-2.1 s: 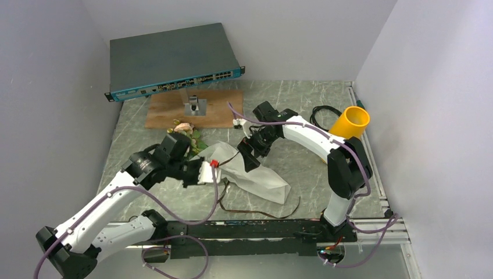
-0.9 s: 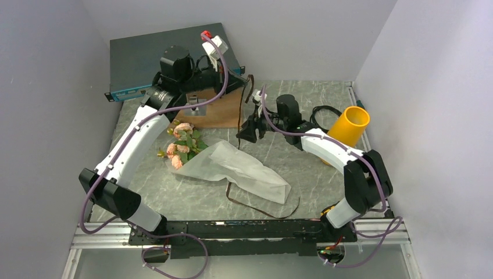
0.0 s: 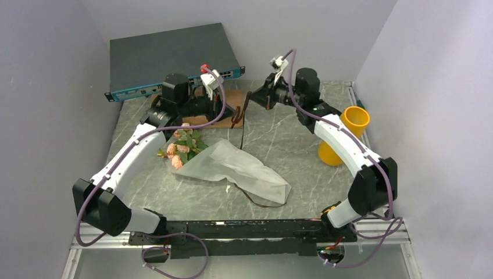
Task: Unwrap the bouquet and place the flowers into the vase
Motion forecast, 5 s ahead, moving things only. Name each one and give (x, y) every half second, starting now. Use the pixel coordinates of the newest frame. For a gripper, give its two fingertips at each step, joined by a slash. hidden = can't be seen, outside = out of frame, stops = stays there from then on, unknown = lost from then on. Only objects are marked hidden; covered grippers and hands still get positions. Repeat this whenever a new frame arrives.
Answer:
brown ribbon: (241, 143) (249, 131) (255, 107) (265, 94) (265, 101) (260, 110) (259, 114) (258, 118) (264, 108) (278, 86) (281, 82)
robot's left gripper: (236, 113)/(236, 113) (236, 123)/(241, 133) (247, 123)/(252, 136) (255, 124)/(255, 124) (258, 105)/(258, 105) (262, 82)/(262, 82) (267, 86)/(267, 86) (271, 86)/(271, 86) (262, 75)/(265, 82) (240, 80)/(251, 96) (231, 108)/(239, 127)
robot's right gripper: (247, 96)/(247, 96) (262, 76)/(262, 76) (266, 57)/(266, 57) (275, 43)/(275, 42) (294, 64)/(298, 61) (283, 124)/(294, 108) (257, 114)/(267, 95) (256, 99)/(267, 88) (262, 100)/(262, 100) (285, 70)/(285, 70) (279, 64)/(279, 64)

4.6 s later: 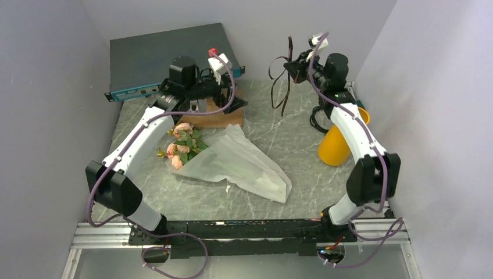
brown ribbon: (283, 79) (280, 83) (278, 87) (276, 90) stops
white wrapping paper: (237, 164) (238, 164) (238, 164) (238, 163) (238, 163) (239, 162) (239, 161) (237, 157) (236, 154) (236, 150) (239, 146)
robot's left gripper: (237, 85)/(248, 102) (228, 117)/(236, 135) (221, 129)/(230, 146) (214, 136)/(223, 152) (215, 138)/(222, 156) (217, 138)/(223, 157) (210, 145)/(214, 159) (201, 141)/(206, 153) (215, 119)/(221, 138) (225, 118)/(227, 130) (233, 132)/(233, 132)
robot's right gripper: (284, 64)/(284, 64) (275, 68)/(278, 67) (268, 102)/(283, 97) (264, 97)/(276, 87) (241, 134)/(249, 124) (239, 143)/(244, 136) (242, 138)/(242, 138) (244, 120)/(244, 120) (246, 119)/(246, 118) (246, 115)/(246, 115) (251, 109)/(251, 109)

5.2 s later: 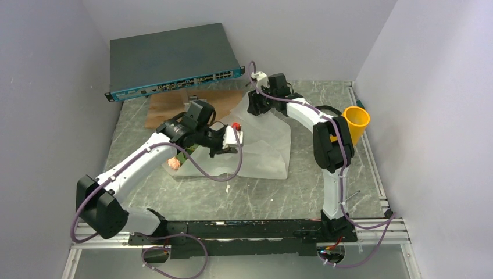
white wrapping paper: (240, 146) (243, 153) (243, 153) (242, 157) (241, 160) (240, 162) (243, 156) (244, 156) (243, 159) (240, 163) (239, 163)
robot's left gripper: (237, 152)/(237, 152) (243, 168)/(242, 170) (243, 173)/(243, 175) (252, 162)/(246, 179) (211, 113)/(217, 123) (215, 165)/(216, 182) (213, 173)/(213, 190) (215, 170)/(215, 187) (212, 172)/(212, 189) (211, 172)/(211, 189) (207, 155)/(211, 170)
robot's right gripper: (248, 111)/(255, 107) (252, 117)/(265, 106) (255, 125)/(265, 114) (247, 159)/(249, 154) (250, 177)/(248, 168) (256, 186)/(254, 166) (265, 173)/(268, 155) (265, 133)/(270, 122) (281, 165)/(283, 161) (276, 182)/(282, 166) (269, 161)/(276, 145)

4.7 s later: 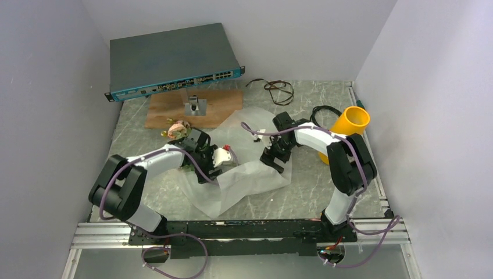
robot's left gripper: (209, 165)/(212, 180) (210, 153)/(214, 169) (228, 148)/(229, 167) (252, 163)/(250, 181) (243, 178)/(241, 186) (241, 158)/(240, 168) (235, 168)/(233, 172) (238, 166)/(235, 172) (241, 165)/(239, 169) (234, 174)/(233, 176) (235, 170)/(233, 174)
robot's right gripper: (273, 174)/(279, 158) (269, 156)/(276, 140) (274, 167)/(278, 151) (273, 178)/(276, 165) (269, 159)/(274, 147) (266, 170)/(272, 159) (271, 174)/(277, 165) (272, 171)/(278, 161) (262, 167)/(270, 154) (268, 174)/(274, 161) (270, 172)/(270, 172)

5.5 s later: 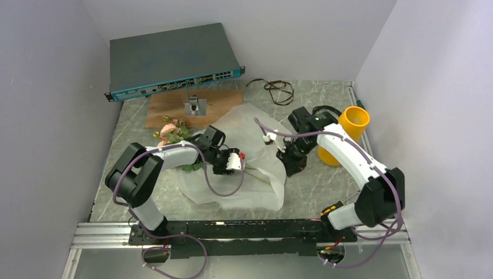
white wrapping paper: (234, 163) (235, 181) (242, 180) (249, 180) stops
robot's left gripper: (235, 162)/(232, 173) (254, 146)/(253, 160) (297, 162)/(293, 177) (280, 153)/(277, 171) (215, 168)/(214, 185) (193, 180)/(193, 197) (190, 173)/(193, 190) (182, 153)/(193, 165) (170, 151)/(182, 159) stops
robot's right gripper: (288, 176)/(288, 174) (288, 155)/(299, 137) (289, 126)/(305, 112) (292, 155)/(302, 142) (289, 182)/(294, 169) (296, 193)/(300, 178) (286, 170)/(291, 156) (238, 149)/(241, 138) (224, 163)/(226, 155) (226, 163)/(226, 161) (227, 162)/(227, 162)

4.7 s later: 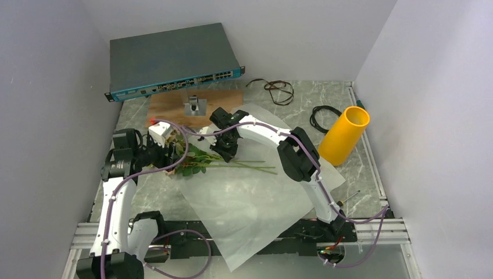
pink rose stem: (200, 150) (206, 145) (213, 143) (222, 147) (230, 150) (234, 153) (239, 156) stops
robot's left gripper: (170, 150)/(183, 158) (173, 144)/(185, 152) (180, 143)/(191, 153) (202, 136)/(207, 152) (211, 137)/(212, 148) (215, 141)/(215, 143) (221, 143)/(221, 144) (224, 148)/(224, 148) stops
robot's right gripper: (227, 162)/(227, 162) (228, 157)/(228, 157) (236, 154)/(236, 154) (246, 156)/(246, 156) (253, 161)/(253, 161) (252, 165)/(253, 161) (242, 156)/(245, 148) (241, 161)/(243, 156) (242, 162)/(244, 158) (241, 163)/(243, 161) (241, 165)/(241, 165)

